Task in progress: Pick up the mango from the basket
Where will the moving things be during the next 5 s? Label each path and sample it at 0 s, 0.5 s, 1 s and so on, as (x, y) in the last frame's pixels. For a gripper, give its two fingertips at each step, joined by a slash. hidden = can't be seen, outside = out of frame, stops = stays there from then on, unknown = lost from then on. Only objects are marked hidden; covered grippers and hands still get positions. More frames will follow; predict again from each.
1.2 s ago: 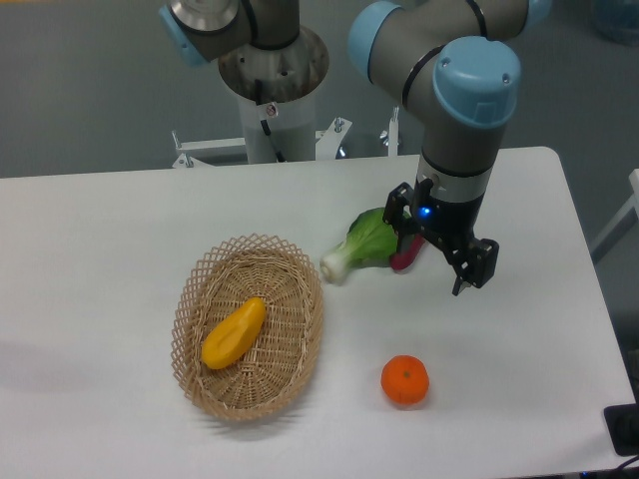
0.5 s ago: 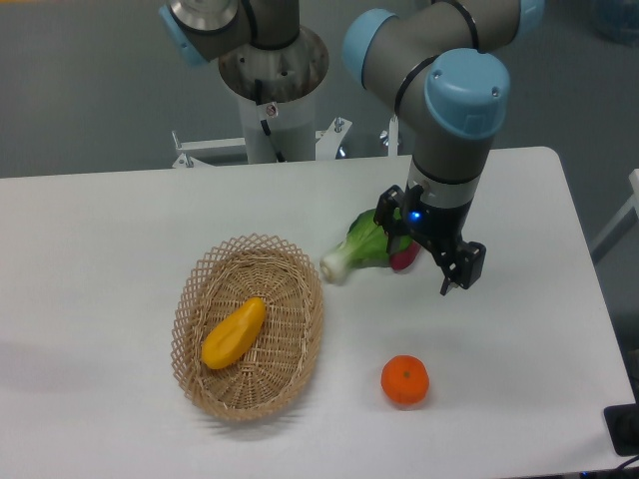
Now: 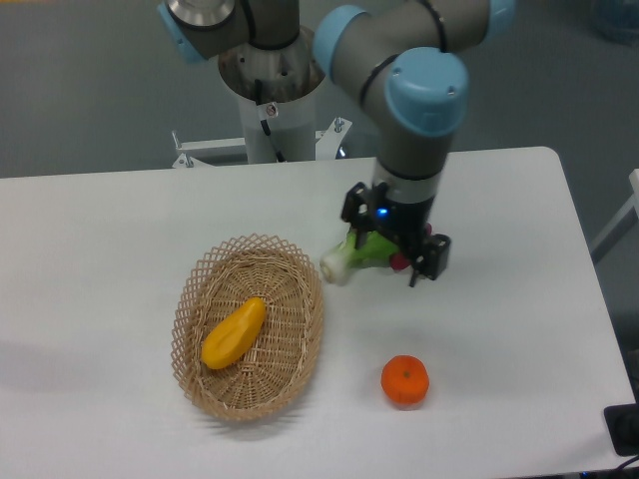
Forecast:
yellow mango: (234, 333) (234, 333) (234, 333) (234, 333) (234, 333) (227, 334) (230, 335) (258, 340) (322, 334) (401, 300) (453, 275)
gripper: (413, 278)/(363, 244) (330, 296)/(279, 270) (257, 328)/(209, 303) (247, 343)/(202, 317) (247, 346)/(203, 320) (238, 347)/(211, 331) (235, 347)/(214, 333) (263, 353)/(239, 339) (333, 347)/(304, 332) (419, 311)/(391, 293) (473, 282)/(447, 263)

